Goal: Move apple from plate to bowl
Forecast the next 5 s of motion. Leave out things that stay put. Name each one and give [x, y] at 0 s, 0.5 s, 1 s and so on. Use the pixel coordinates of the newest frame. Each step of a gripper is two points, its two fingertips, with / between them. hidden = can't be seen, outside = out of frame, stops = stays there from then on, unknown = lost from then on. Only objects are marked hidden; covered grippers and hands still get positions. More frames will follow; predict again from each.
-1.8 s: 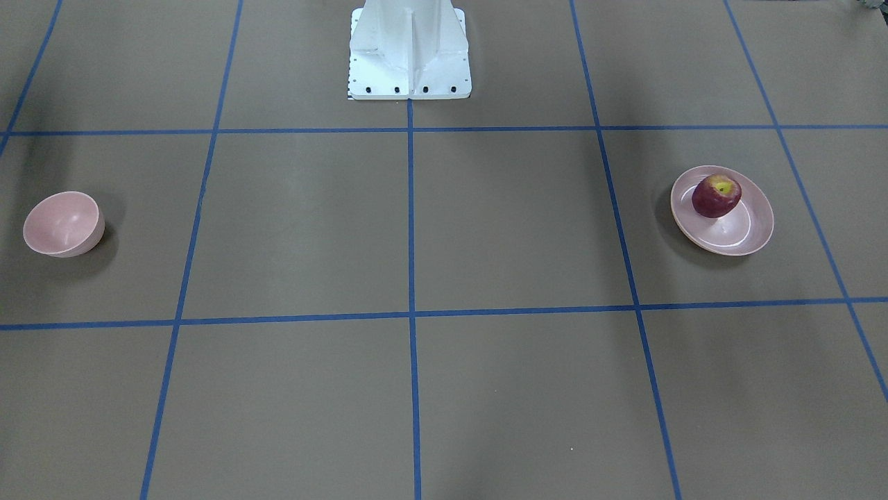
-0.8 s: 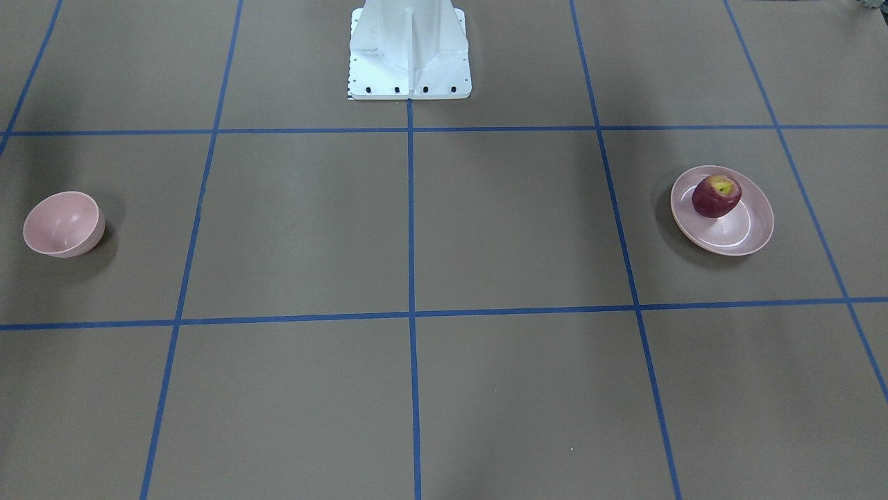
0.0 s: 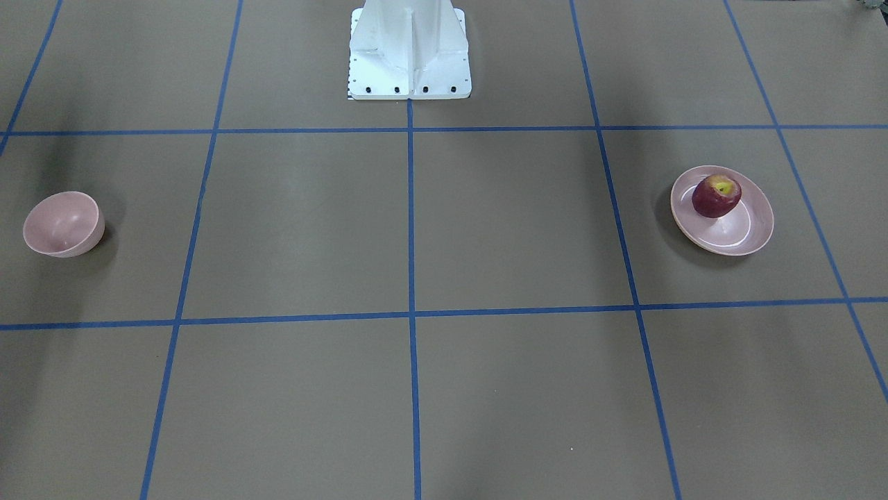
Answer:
small pink bowl: [64, 224] [64, 224] [64, 224] [93, 223] [151, 222] [240, 216] [383, 204] [399, 212] [413, 219] stops
robot's right gripper: outside [40, 219]/outside [53, 223]/[16, 230] [40, 226]/[38, 227] [59, 222]/[57, 222] [218, 224]/[216, 224] [361, 204]/[359, 204] [380, 210]/[378, 210] [385, 220]/[383, 220] [387, 222]/[383, 221] [404, 221]/[365, 219]

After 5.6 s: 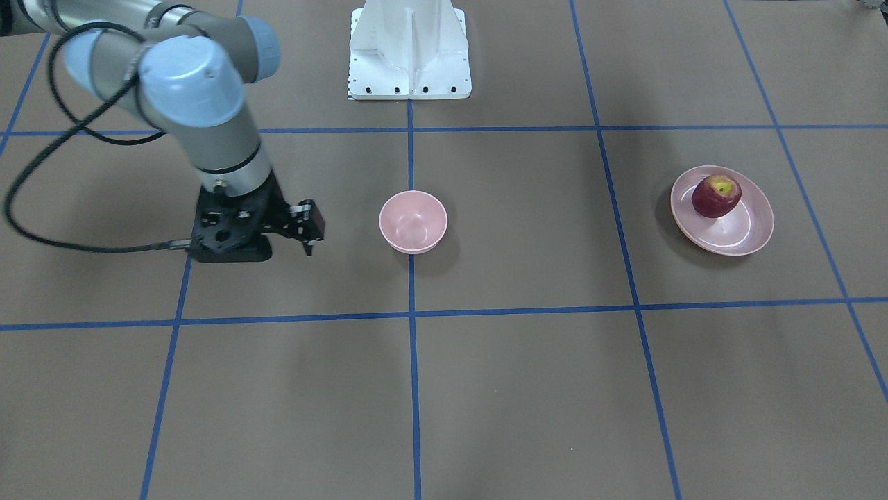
red apple: [716, 196] [716, 196] [716, 196] [716, 196] [716, 196] [716, 196] [713, 195] [710, 194] [664, 192] [576, 190] [487, 189]
robot's left gripper: outside outside/[846, 160] [818, 187]/[765, 174] [766, 193]/[717, 181] [746, 200]/[701, 187] [739, 200]/[695, 188] [740, 203]/[696, 192] [731, 208]/[692, 198] [709, 190]/[672, 178] [636, 173]/[593, 167] [497, 171]/[454, 172]
robot's right gripper: [307, 253]/[248, 254] [63, 275]/outside outside outside outside stops

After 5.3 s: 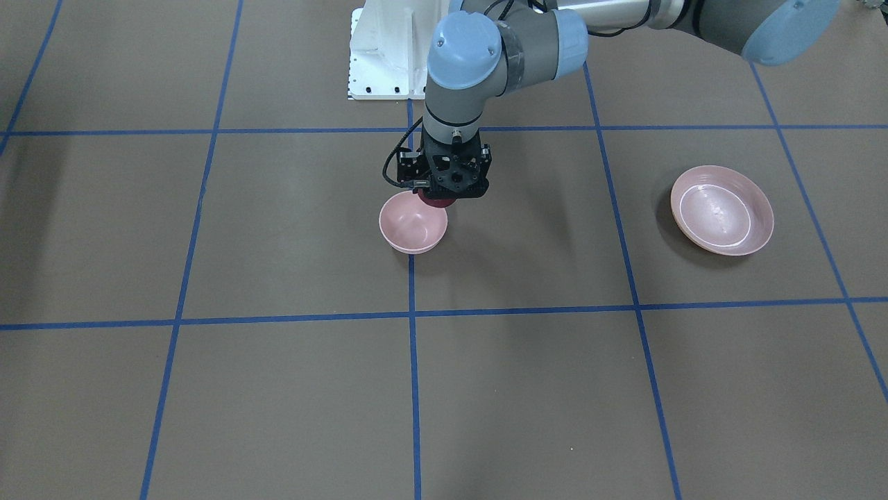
red apple: [438, 187] [423, 205] [414, 217] stops
robot's left gripper: [461, 187]/[418, 189] [445, 208]/[404, 209] [432, 221]/[391, 222] [432, 221]/[389, 222] [433, 217]/[385, 217] [471, 204]/[422, 202] [598, 192]/[546, 183] [809, 187]/[749, 172] outside/[869, 149] outside outside

